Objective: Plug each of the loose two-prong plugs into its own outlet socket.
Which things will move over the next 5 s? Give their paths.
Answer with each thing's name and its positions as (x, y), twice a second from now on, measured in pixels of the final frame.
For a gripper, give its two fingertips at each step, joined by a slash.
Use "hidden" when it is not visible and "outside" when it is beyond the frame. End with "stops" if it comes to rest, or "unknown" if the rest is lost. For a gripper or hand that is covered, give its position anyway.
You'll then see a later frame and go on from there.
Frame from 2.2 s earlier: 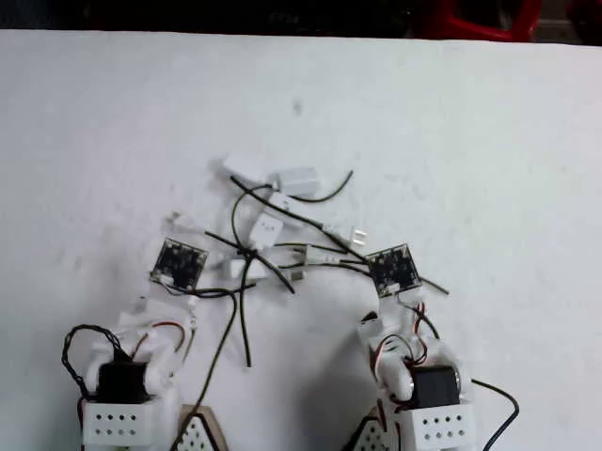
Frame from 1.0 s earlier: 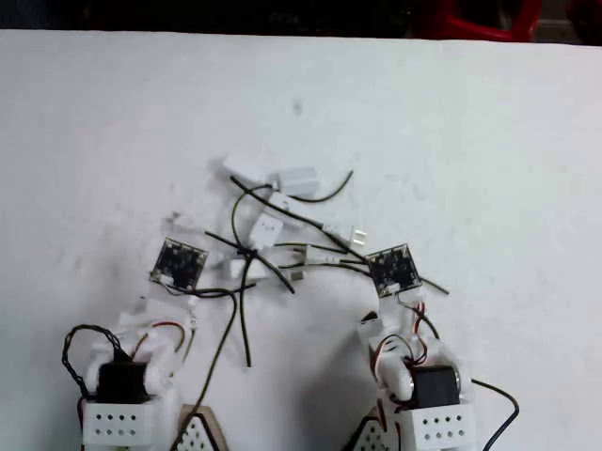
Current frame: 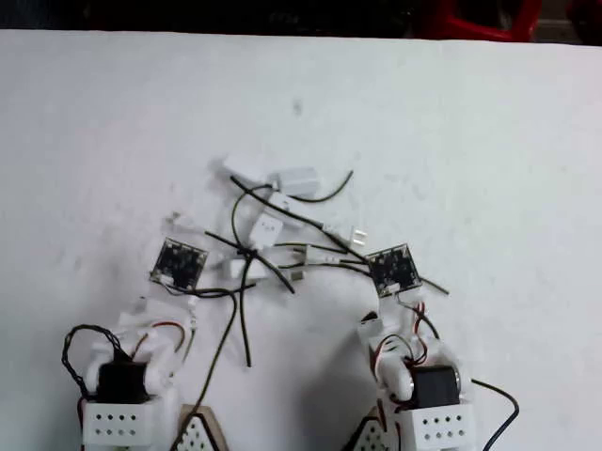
white two-prong plug with black cord: (325, 224) (325, 224) (325, 224) (325, 224) (325, 224) (325, 224) (325, 224) (327, 221) (343, 211) (362, 206) (374, 207)
white outlet socket with black cord: (303, 218) (303, 218) (303, 218) (303, 218) (303, 218) (303, 218) (303, 218) (306, 216) (316, 214) (322, 214) (322, 214)
white outlet socket with black cord: (287, 185) (287, 185) (287, 185) (287, 185) (287, 185) (287, 185) (287, 185) (289, 183) (299, 176) (306, 173) (306, 173)
left gripper: (171, 292)/(181, 295) (171, 292)/(181, 295) (165, 290)/(174, 293) (153, 289)/(162, 291) (142, 288)/(151, 290) stops
right gripper: (365, 315)/(374, 311) (365, 315)/(374, 311) (359, 316)/(369, 312) (368, 289)/(380, 284) (377, 263)/(392, 256) (359, 247)/(375, 238) (334, 235)/(351, 224) (328, 230)/(340, 218) (344, 220)/(354, 211) (362, 216)/(373, 208) (371, 218)/(382, 209)

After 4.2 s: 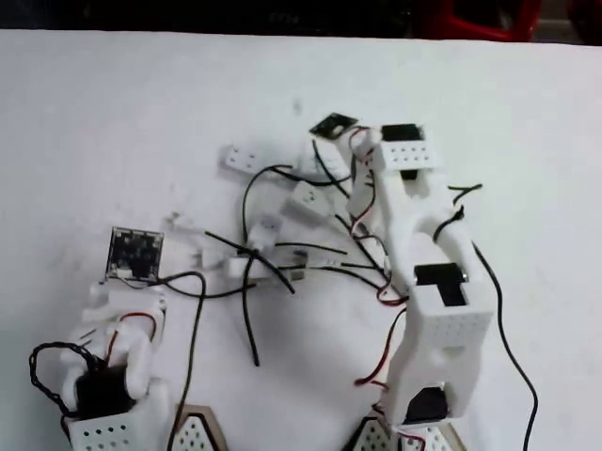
white two-prong plug with black cord: (356, 205) (367, 206) (378, 207) (386, 208) (388, 211) (388, 219) (385, 230) (381, 232) (383, 237) (384, 238) hidden
right gripper: (357, 215)/(367, 207) (366, 217)/(376, 208) (375, 218)/(386, 210) (384, 220)/(394, 211) (388, 222)/(398, 213) (388, 230)/(399, 222) (385, 240)/(396, 232) (381, 243)/(391, 235) (381, 247)/(391, 240) (378, 248)/(388, 240) (369, 250)/(380, 243)

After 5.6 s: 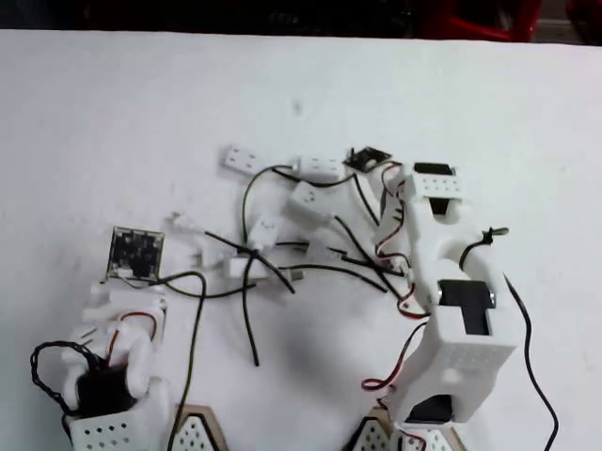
white two-prong plug with black cord: (386, 235) (384, 231) (381, 237) (382, 235) (382, 234) (379, 237) (363, 245) (358, 256) (360, 264) (366, 253) (387, 225)
white two-prong plug with black cord: (340, 257) (340, 257) (340, 257) (340, 257) (340, 257) (338, 258) (333, 260) (328, 261) stops
right gripper: (384, 245)/(394, 238) (383, 241)/(393, 233) (379, 248)/(389, 241) (380, 246)/(391, 238) (381, 245)/(391, 237) (378, 248)/(388, 240) (362, 255)/(373, 247) (354, 261)/(365, 253) (352, 264)/(363, 256) (359, 254)/(371, 246) (382, 229)/(394, 221)

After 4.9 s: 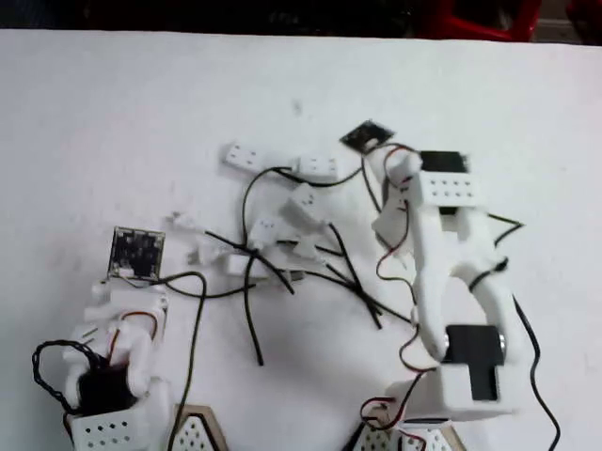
white two-prong plug with black cord: (387, 224) (388, 230) (388, 233) (387, 236) (386, 240) (384, 243) (377, 247) (376, 240) (368, 230) (339, 226) (270, 253)
left gripper: (139, 288)/(149, 289) (139, 288)/(149, 289) (139, 288)/(149, 289) (139, 288)/(149, 289) (139, 288)/(149, 289) (139, 288)/(149, 289) (139, 288)/(149, 289) (139, 288)/(149, 289) (129, 265)/(137, 267) (117, 220)/(128, 222) (167, 216)/(197, 222)
right gripper: (382, 227)/(393, 220) (385, 235)/(396, 227) (384, 237)/(395, 229) (383, 240)/(394, 232) (382, 243)/(393, 235) (379, 246)/(390, 239) (372, 249)/(383, 241) (372, 244)/(383, 236) (366, 241)/(378, 234) (340, 249)/(352, 244) (271, 279)/(283, 273)

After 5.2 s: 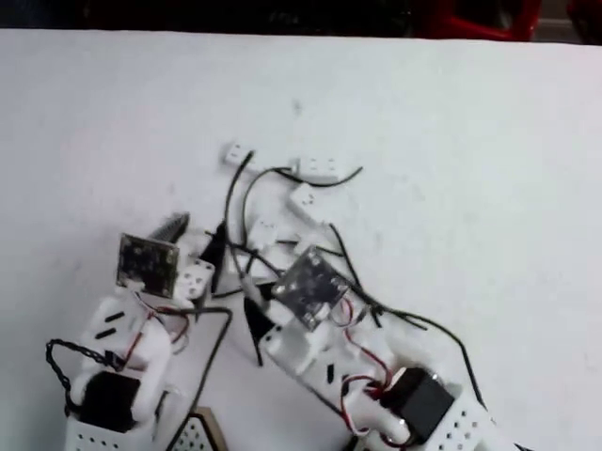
white two-prong plug with black cord: (243, 264) (278, 262) (325, 251) (371, 225) (388, 215) stops
left gripper: (186, 214)/(224, 223) (205, 225)/(242, 242) (190, 224)/(226, 238) (188, 208)/(217, 221) (222, 193)/(244, 208) (242, 207)/(265, 223) (246, 216)/(271, 234) (230, 199)/(249, 214) (213, 197)/(231, 212) (198, 207)/(215, 222) (188, 206)/(207, 220)
right gripper: (244, 291)/(256, 285) (254, 282)/(268, 275) (287, 255)/(301, 251) (332, 221)/(348, 224) (354, 208)/(371, 213) stops

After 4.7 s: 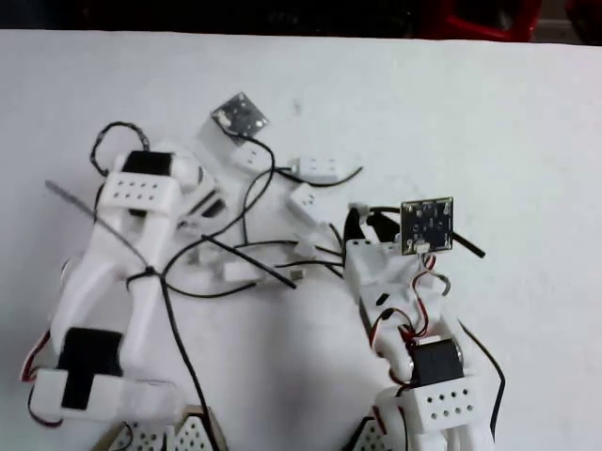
white outlet socket with black cord: hidden hidden hidden hidden (198, 215) (198, 215) (196, 217) (186, 226) (186, 228) (191, 233) (195, 234)
left gripper: (190, 200)/(209, 215) (187, 210)/(205, 224) (178, 200)/(195, 212) (191, 201)/(209, 215) (189, 190)/(213, 205) (175, 176)/(198, 190) (169, 169)/(192, 183) (200, 188)/(227, 207) (197, 201)/(220, 220) (208, 212)/(230, 229) (212, 216)/(239, 233)

